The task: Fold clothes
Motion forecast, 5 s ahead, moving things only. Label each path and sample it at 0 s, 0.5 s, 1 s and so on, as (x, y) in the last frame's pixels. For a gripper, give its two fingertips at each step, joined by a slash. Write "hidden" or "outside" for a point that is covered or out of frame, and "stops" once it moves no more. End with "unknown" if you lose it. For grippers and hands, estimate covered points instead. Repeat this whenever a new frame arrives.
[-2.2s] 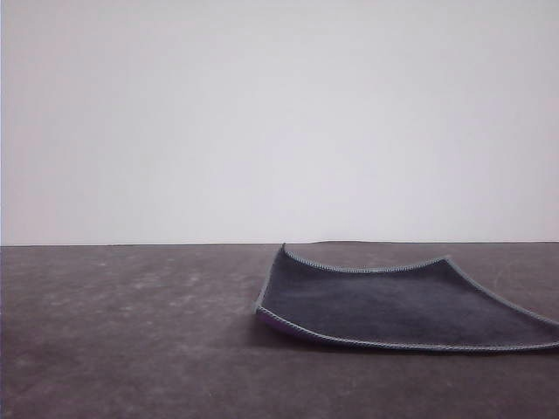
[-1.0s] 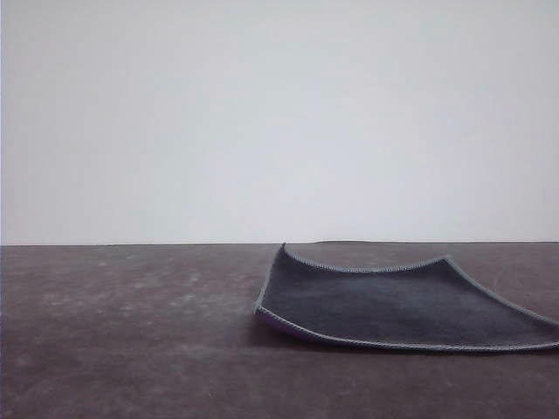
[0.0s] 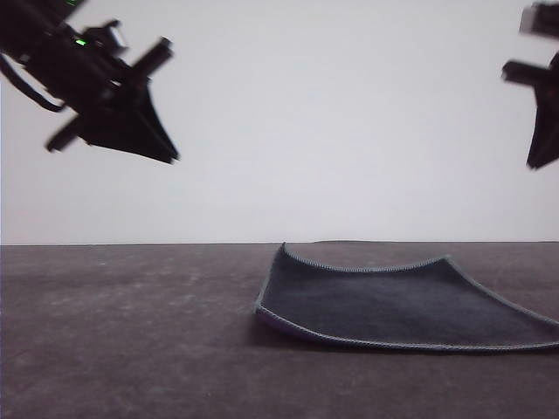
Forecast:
purple and grey cloth: (395, 306) (395, 306) (395, 306) (395, 306) (395, 306) (395, 306) (395, 305) (390, 293) (389, 290) (392, 292) (393, 310)
robot's left gripper: (171, 157)/(173, 156) (196, 183)/(206, 177) (187, 194)/(218, 173) (227, 247)/(257, 227) (265, 270)/(294, 253) (286, 264)/(312, 247) (297, 259)/(297, 259) (290, 244)/(290, 244) (285, 250)/(285, 250) (277, 257)/(277, 257) (259, 271)/(289, 241)
robot's right gripper: (528, 163)/(529, 163) (519, 204)/(527, 206) (490, 194)/(534, 210) (449, 233)/(484, 252) (425, 255)/(456, 276) (414, 257)/(434, 271) (424, 265)/(424, 265) (439, 250)/(440, 250) (462, 253)/(463, 255) (487, 254)/(492, 260) (480, 242)/(505, 271)

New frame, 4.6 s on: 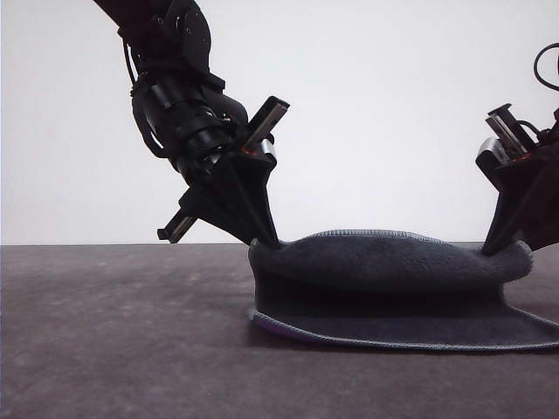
purple and grey cloth: (393, 292) (393, 314) (393, 314) (393, 314) (393, 314) (393, 314) (393, 314) (394, 314) (396, 313) (349, 310) (333, 306)
robot's left gripper: (276, 257)/(277, 256) (258, 272)/(289, 241) (246, 254)/(275, 223) (197, 166)/(223, 149) (164, 100)/(192, 85) (87, 145)/(119, 129) (16, 98)/(51, 79) (17, 96)/(52, 76) (17, 96)/(52, 76) (22, 94)/(58, 74) (24, 93)/(60, 73)
robot's right gripper: (489, 253)/(494, 260) (477, 238)/(508, 275) (475, 193)/(507, 231) (538, 30)/outside outside outside (518, 252)/outside (492, 287)/(524, 320) (488, 302)/(490, 303) (354, 272)/(354, 272) (295, 258)/(295, 259)

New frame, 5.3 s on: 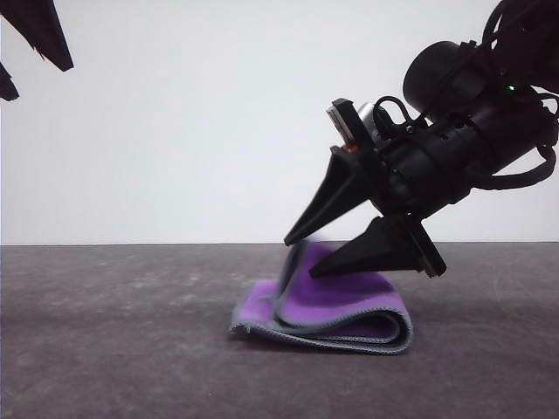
robot's left gripper: (24, 93)/(60, 73) (24, 93)/(60, 73) (28, 89)/(64, 70) (13, 99)/(50, 83) (30, 92)/(31, 91) (30, 92)/(31, 91) outside outside outside outside outside
robot's right gripper: (283, 242)/(304, 272) (306, 225)/(328, 258) (506, 205)/(540, 224) outside outside outside outside outside outside outside outside

